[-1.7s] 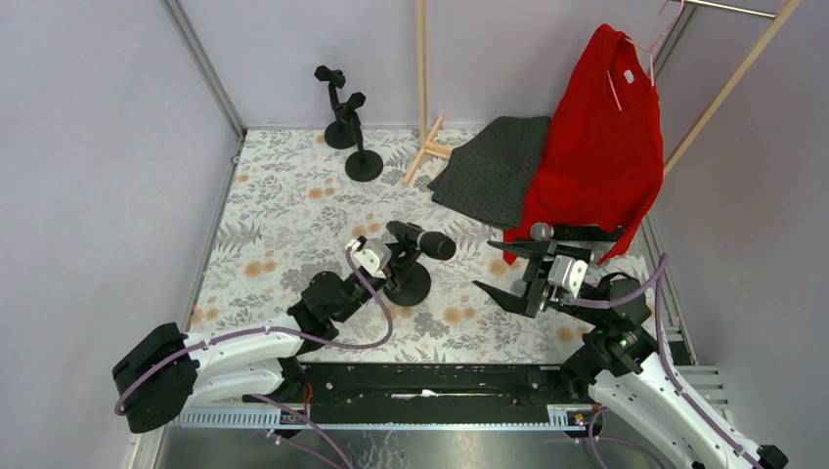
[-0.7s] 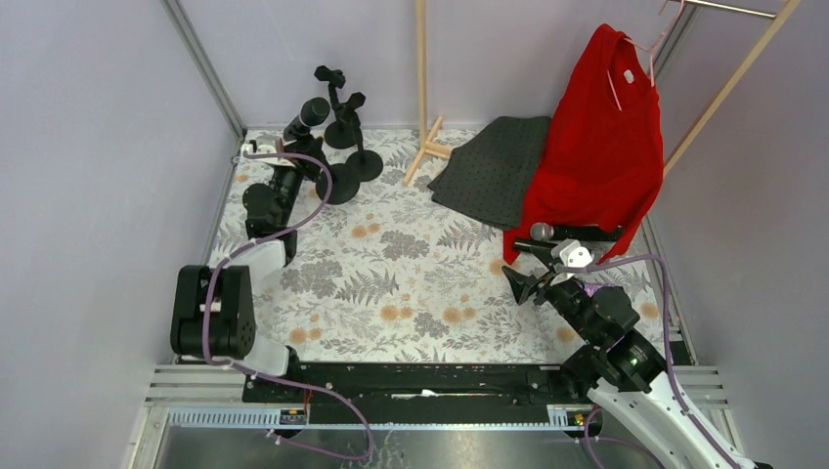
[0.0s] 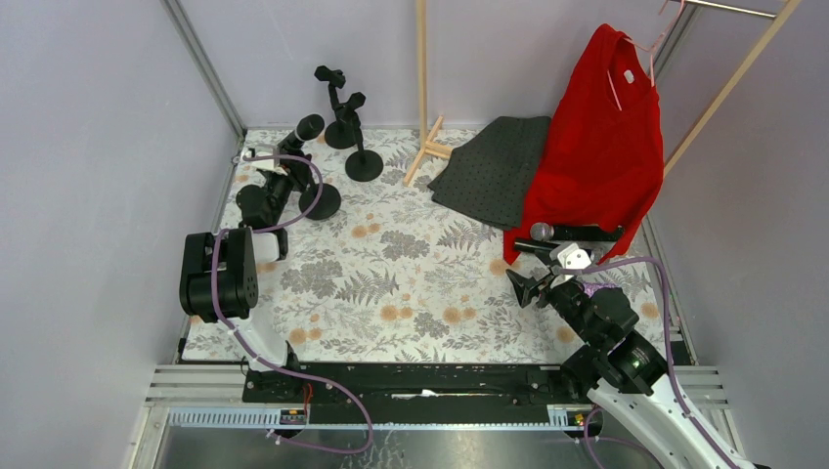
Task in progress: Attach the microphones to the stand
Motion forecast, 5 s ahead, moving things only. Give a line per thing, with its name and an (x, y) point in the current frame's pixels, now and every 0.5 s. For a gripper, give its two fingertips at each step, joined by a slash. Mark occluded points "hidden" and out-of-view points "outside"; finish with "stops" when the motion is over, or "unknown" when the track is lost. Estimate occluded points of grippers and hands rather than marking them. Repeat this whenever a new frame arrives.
robot's left gripper: (301, 151)/(308, 152) (297, 158)/(305, 159) (282, 165)/(306, 165) (272, 179)/(297, 172) (271, 211)/(300, 197) (282, 235)/(310, 219) stops
robot's right gripper: (507, 269)/(534, 251) (507, 269)/(534, 251) (508, 269)/(535, 251) (507, 267)/(535, 250) (474, 256)/(499, 241) (417, 206)/(440, 193) (364, 160)/(384, 148) (349, 143)/(369, 131) (358, 147)/(373, 139) (364, 152)/(366, 151) (375, 163)/(379, 160)

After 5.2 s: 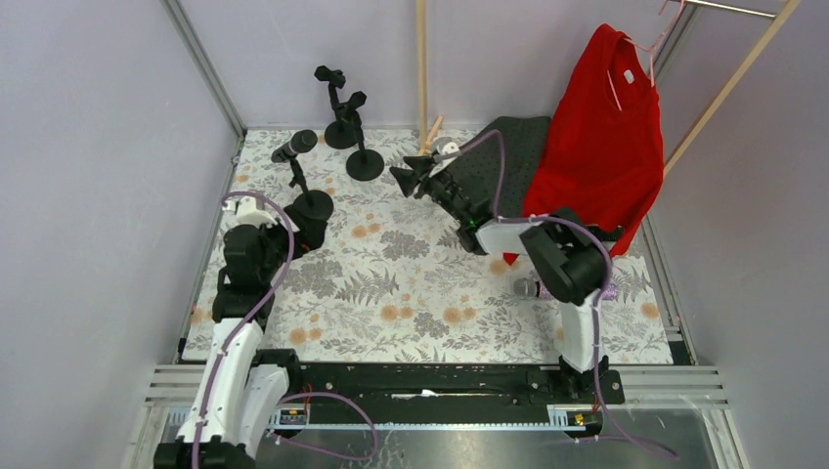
black microphone: (295, 145) (295, 145) (295, 145) (295, 145) (292, 147) (285, 149) (276, 152) (275, 153) (270, 154) (248, 163) (246, 163)
black microphone stand: (308, 193) (308, 193) (308, 193) (308, 193) (306, 194) (300, 196) (292, 199) (292, 199) (287, 202) (269, 208) (267, 209)
robot's left gripper: (296, 232)/(325, 221) (361, 237)/(395, 235) (378, 179)/(411, 178) (344, 181)/(376, 175) (326, 189)/(356, 179) (320, 191)/(348, 177) (307, 194)/(334, 177) (303, 195)/(332, 181) (296, 197)/(326, 188) (274, 205)/(304, 195) (325, 191)/(356, 186)
robot's right gripper: (392, 167)/(405, 157) (454, 193)/(476, 179) (497, 226)/(525, 210) (495, 234)/(523, 218) stops

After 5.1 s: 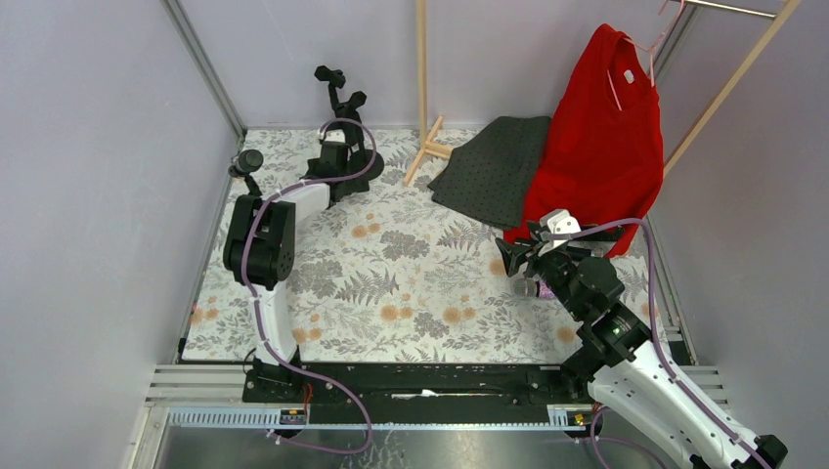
black microphone stand: (361, 144) (361, 144) (361, 144) (390, 179) (424, 221) (457, 263) stops
robot's left gripper: (328, 188)/(360, 182) (344, 154)/(374, 150) (358, 134)/(371, 134) (363, 162)/(371, 162) (431, 215)/(438, 218) (454, 249)/(475, 265) (427, 253)/(451, 272) (381, 181)/(412, 186) (344, 140)/(370, 138) (336, 119)/(359, 117) (334, 108)/(355, 106)
robot's right gripper: (497, 237)/(525, 221) (497, 237)/(526, 221) (497, 237)/(526, 221) (500, 237)/(530, 220) (511, 237)/(542, 221) stops

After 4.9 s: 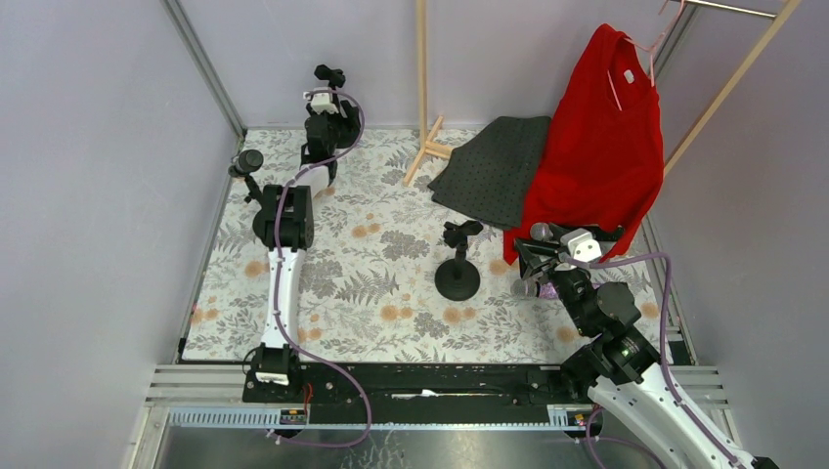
black microphone stand: (338, 111) (338, 111) (339, 115) (349, 137) (366, 174) (374, 213) (378, 222) (377, 232) stops
robot's left gripper: (334, 109)/(356, 107) (335, 108)/(349, 106) (339, 106)/(344, 106) (353, 136)/(357, 136) (365, 168)/(371, 169) (375, 207)/(381, 208) (378, 213)/(387, 216) (366, 213)/(388, 218) (361, 223)/(392, 229) (362, 245)/(393, 249) (390, 271)/(419, 275)

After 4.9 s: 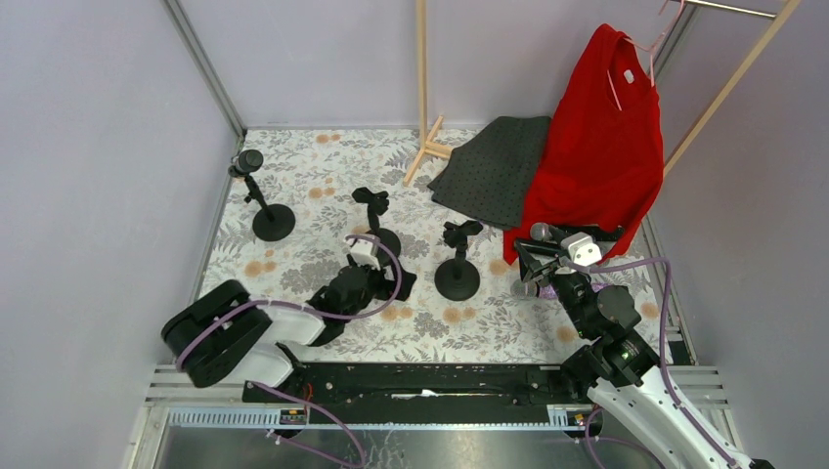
black microphone stand: (459, 264) (459, 264) (459, 264) (459, 264) (459, 264) (459, 264) (459, 264) (453, 267) (437, 279) (421, 295) (420, 295)
black microphone stand: (378, 232) (374, 231) (359, 214) stops
robot's left gripper: (386, 268)/(415, 273) (395, 259)/(426, 258) (369, 248)/(401, 242) (403, 262)/(432, 274) (436, 253)/(463, 276) (457, 238)/(483, 259) (462, 240)/(480, 253) (470, 239)/(477, 245) (447, 260)/(454, 267) (436, 274)/(442, 281) (435, 275)/(441, 282)
robot's right gripper: (515, 240)/(548, 225) (515, 240)/(548, 225) (516, 240)/(548, 225) (521, 229)/(556, 220) (517, 227)/(552, 225) (524, 233)/(558, 241) (543, 246)/(571, 264) (538, 244)/(567, 260) (527, 245)/(557, 233) (538, 288)/(551, 257) (542, 302)/(549, 272)

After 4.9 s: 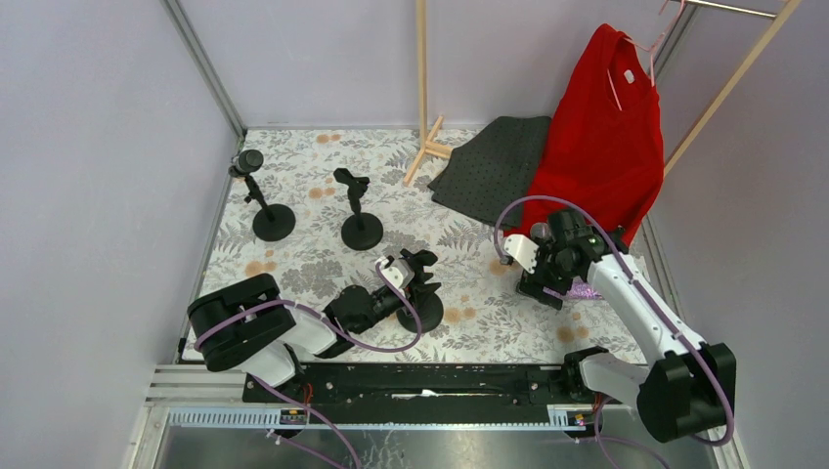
purple glitter microphone: (565, 290) (565, 290) (565, 290) (550, 293) (517, 294) (516, 294) (516, 289) (510, 272) (496, 266) (487, 272) (483, 280)
robot's left gripper: (435, 275)/(441, 282) (436, 276)/(442, 283) (437, 276)/(442, 283) (435, 277)/(440, 284) (435, 279)/(440, 287) (436, 280)/(441, 288) (432, 275)/(445, 294) (414, 275)/(433, 302) (399, 270)/(420, 302) (388, 259)/(410, 291) (396, 256)/(411, 295)
robot's right gripper: (542, 302)/(550, 271) (540, 308)/(547, 279) (534, 306)/(539, 283) (519, 289)/(525, 275) (488, 284)/(498, 272) (488, 287)/(501, 271) (490, 285)/(500, 273) (482, 250)/(495, 238) (482, 256)/(494, 240) (468, 281)/(473, 260) (469, 286)/(473, 264)

